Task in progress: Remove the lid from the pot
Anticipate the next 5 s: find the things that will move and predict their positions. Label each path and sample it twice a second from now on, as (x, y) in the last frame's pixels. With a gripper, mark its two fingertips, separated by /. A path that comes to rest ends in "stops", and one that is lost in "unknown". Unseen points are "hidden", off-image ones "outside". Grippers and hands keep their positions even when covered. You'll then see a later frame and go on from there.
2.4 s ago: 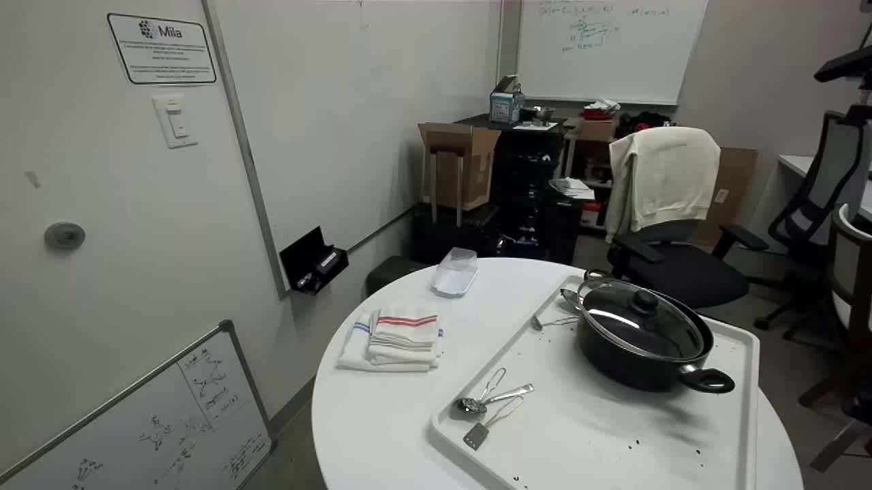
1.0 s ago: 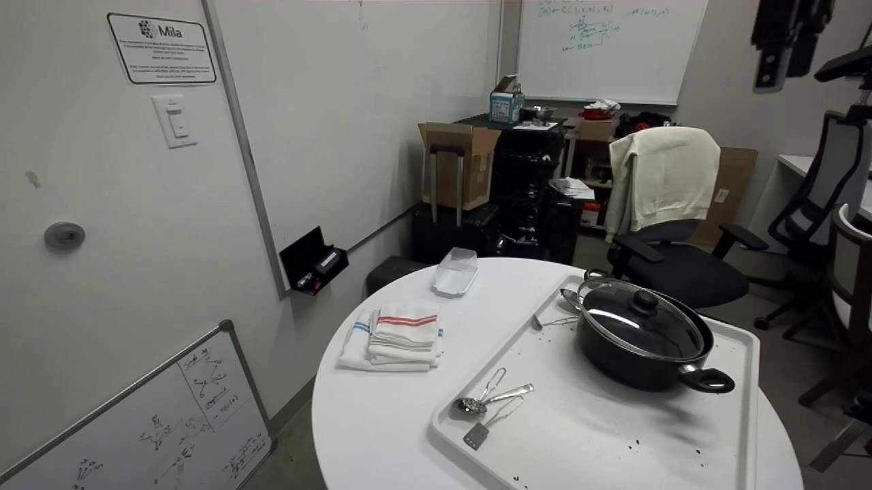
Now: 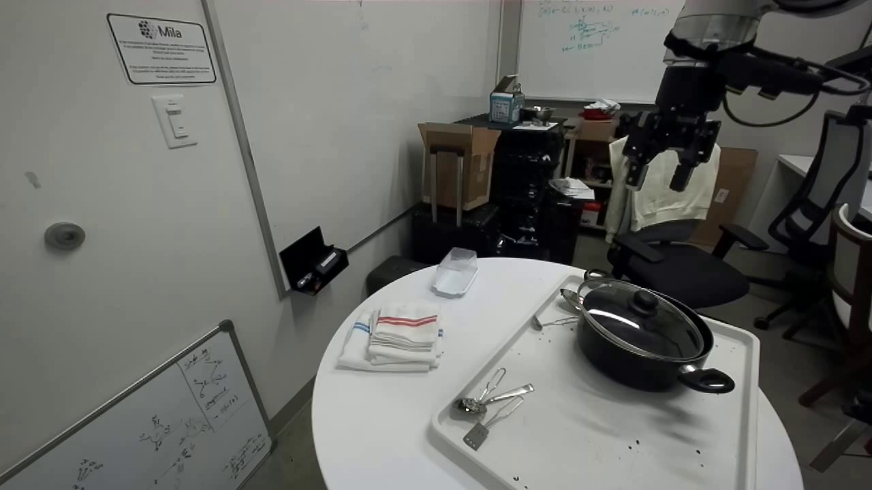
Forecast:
gripper: (674, 190)/(634, 190) (647, 222)/(605, 214) (633, 242)/(592, 231) (634, 262)/(593, 251) (644, 276)/(603, 264) (660, 290)/(617, 276) (676, 297)/(631, 283) (677, 300)/(632, 286) (672, 303)/(628, 289) (658, 302)/(628, 293) (654, 302)/(631, 295)

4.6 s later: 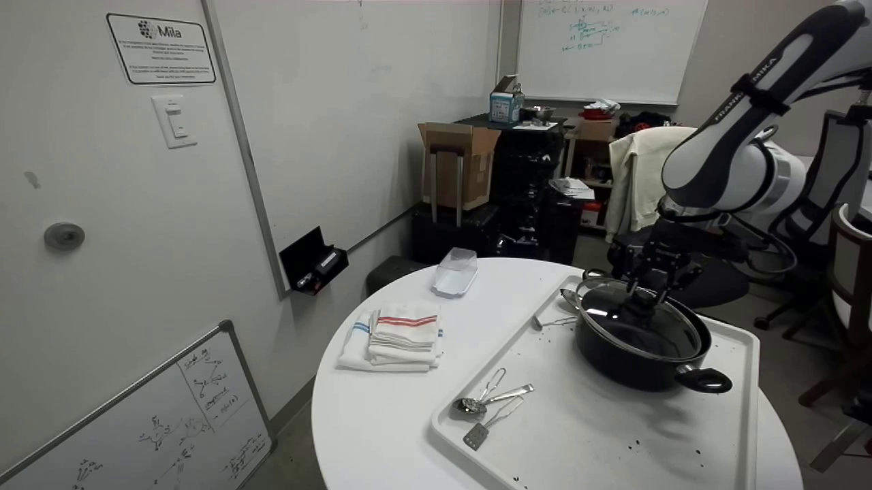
glass lid with black knob: (639, 320) (639, 320) (633, 311) (626, 315) (620, 325) (618, 345) (623, 383) (625, 418) (621, 429) (616, 440) (611, 446)
gripper: (655, 303)/(631, 295) (654, 302)/(631, 295) (650, 295)/(627, 289) (642, 278)/(619, 273) (627, 286)/(606, 287) (622, 312)/(604, 321) (621, 346)/(608, 360) (621, 380)/(613, 401) (617, 393)/(610, 415) (610, 403)/(606, 425) (606, 409)/(604, 432)

